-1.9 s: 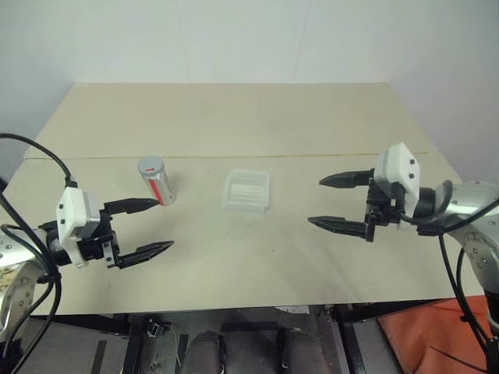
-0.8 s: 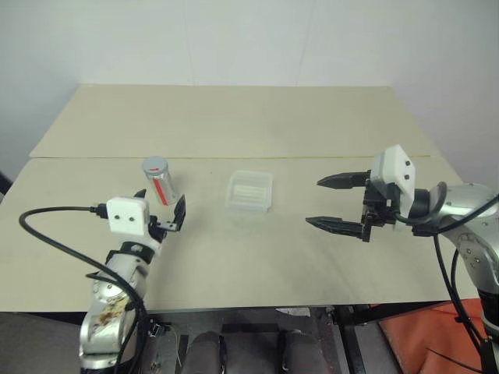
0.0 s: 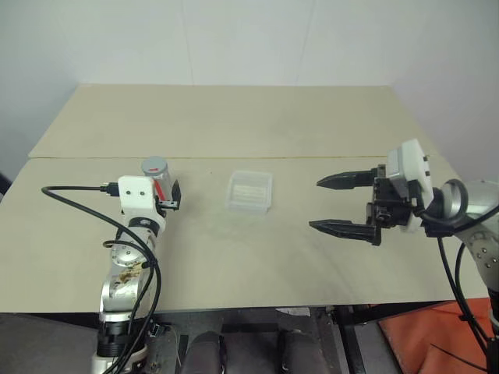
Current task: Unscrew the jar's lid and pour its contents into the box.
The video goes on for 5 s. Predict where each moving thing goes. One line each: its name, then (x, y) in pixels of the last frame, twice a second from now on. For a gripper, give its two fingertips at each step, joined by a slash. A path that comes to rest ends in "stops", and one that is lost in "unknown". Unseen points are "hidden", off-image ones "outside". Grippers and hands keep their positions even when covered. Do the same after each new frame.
silver jar with red stripe: (161, 183) (161, 183) (161, 181) (165, 171) (180, 182) (209, 196) (218, 198) (217, 199) (217, 216) (214, 210) (210, 196)
grey lid with red mark: (154, 166) (154, 166) (155, 164) (158, 153) (173, 162) (204, 176) (214, 178) (213, 178) (213, 197) (210, 190) (206, 176)
left gripper: (141, 177)/(176, 178) (145, 172)/(181, 174) (148, 165)/(182, 167) (157, 155)/(182, 160) (181, 165)/(197, 178) (214, 180)/(226, 201) (224, 184)/(234, 205) (223, 184)/(234, 206) (225, 203)/(232, 226) (222, 196)/(230, 219) (216, 181)/(226, 202)
right gripper: (316, 184)/(308, 223) (317, 184)/(309, 223) (317, 185)/(309, 226) (317, 185)/(309, 226) (304, 170)/(293, 210) (248, 152)/(232, 186) (215, 155)/(196, 188) (207, 164)/(195, 190) (196, 185)/(205, 215) (195, 169)/(206, 208) (227, 152)/(220, 190)

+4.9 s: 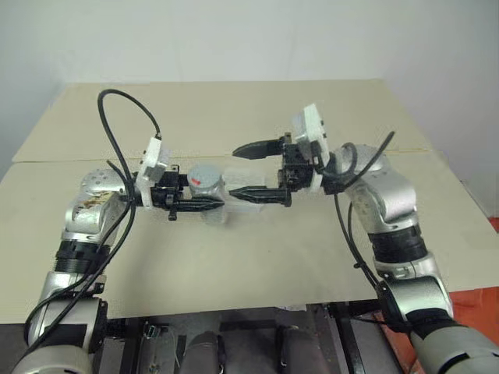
silver jar with red stripe: (209, 197) (215, 189) (214, 193) (208, 193) (205, 195) (208, 194) stops
grey lid with red mark: (205, 178) (211, 169) (211, 172) (205, 172) (202, 175) (205, 174) stops
right gripper: (232, 153)/(228, 192) (209, 146)/(191, 183) (211, 151)/(193, 186) (218, 153)/(201, 186) (244, 149)/(227, 178) (229, 141)/(213, 176) (200, 142)/(183, 178) (196, 147)/(179, 182) (205, 148)/(189, 182) (229, 143)/(211, 174) (242, 139)/(224, 170)

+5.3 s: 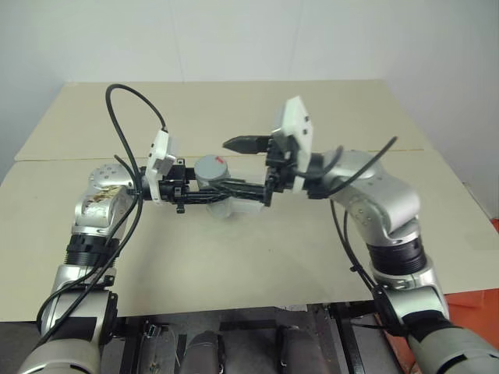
silver jar with red stripe: (215, 189) (212, 192) (209, 194) stops
grey lid with red mark: (211, 169) (208, 171) (205, 174) (201, 177) (204, 176) (208, 175) (208, 176) (205, 175) (202, 175) (201, 175) (205, 176)
left gripper: (221, 175)/(232, 196) (218, 177)/(229, 198) (215, 180)/(225, 201) (211, 182)/(221, 203) (214, 183)/(225, 205) stops
right gripper: (222, 145)/(207, 182) (221, 148)/(206, 183) (230, 147)/(215, 180) (239, 146)/(225, 178) (233, 147)/(217, 180) (210, 152)/(196, 189) (202, 153)/(185, 188) (209, 155)/(194, 190) (225, 157)/(211, 191) (243, 158)/(229, 190) (224, 157)/(209, 190)

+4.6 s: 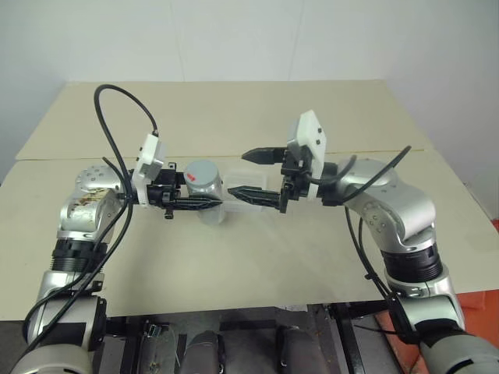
silver jar with red stripe: (205, 196) (209, 197) (212, 200) (210, 212) (208, 225) (206, 221) (202, 200) (200, 175) (207, 140) (235, 130) (218, 129)
grey lid with red mark: (201, 175) (206, 176) (211, 175) (219, 159) (227, 143) (240, 150) (274, 174) (301, 192) stops
left gripper: (212, 181)/(223, 202) (216, 182)/(226, 204) (218, 186)/(228, 208) (217, 199)/(226, 221) (216, 212)/(223, 234) (215, 209)/(223, 230) (209, 187)/(220, 206) (207, 162)/(219, 181) (218, 126)/(225, 150) (247, 138)/(254, 134) (230, 134)/(235, 127)
right gripper: (241, 157)/(227, 189) (220, 157)/(204, 190) (209, 155)/(192, 188) (216, 140)/(201, 171) (223, 126)/(209, 154) (235, 134)/(223, 159) (267, 159)/(257, 177) (294, 176)/(284, 190) (299, 161)/(284, 186) (289, 169)/(278, 195) (292, 169)/(280, 194)

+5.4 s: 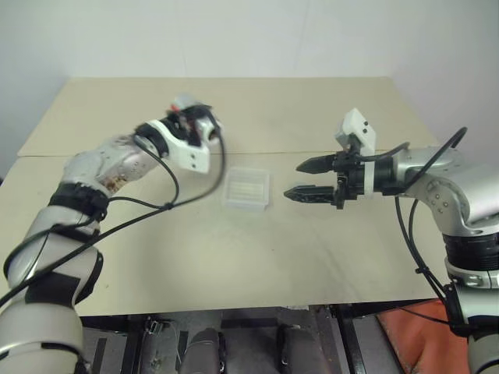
silver jar with red stripe: (196, 118) (189, 151) (204, 129) (228, 127) (238, 134) (201, 112) (190, 152) (200, 165) (236, 163) (259, 155) (253, 140)
left gripper: (209, 119)/(213, 108) (186, 139)/(203, 147) (212, 114)/(216, 136) (240, 132)/(244, 120) (249, 137)/(254, 129) (208, 114)/(215, 103) (185, 140)/(204, 147) (197, 155)/(214, 159) (240, 163)/(251, 164) (267, 163)/(274, 161) (262, 148)/(268, 142)
right gripper: (296, 169)/(283, 193) (296, 161)/(281, 185) (296, 161)/(281, 185) (294, 158)/(280, 182) (292, 154)/(278, 178) (294, 151)/(279, 174) (295, 153)/(280, 176) (295, 156)/(280, 180) (295, 156)/(280, 179) (296, 150)/(280, 173) (296, 147)/(280, 171)

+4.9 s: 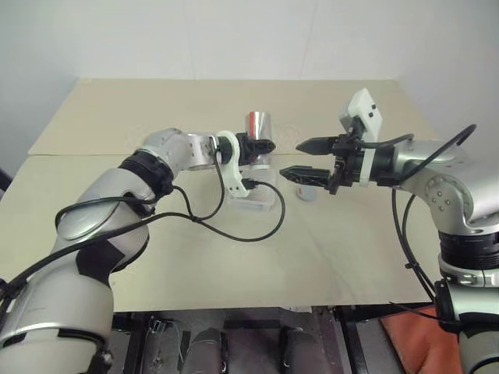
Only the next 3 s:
silver jar with red stripe: (260, 140) (228, 139) (205, 154) (198, 171) stops
left gripper: (269, 149)/(276, 146) (236, 143)/(237, 125) (200, 141)/(218, 151) (187, 160)/(211, 167) (180, 168)/(214, 178) (172, 196)/(200, 210) (161, 179)/(179, 218)
right gripper: (295, 147)/(279, 171) (299, 148)/(283, 171) (301, 149)/(286, 172) (300, 152)/(285, 175) (298, 154)/(283, 179) (299, 162)/(283, 188) (305, 173)/(292, 201)

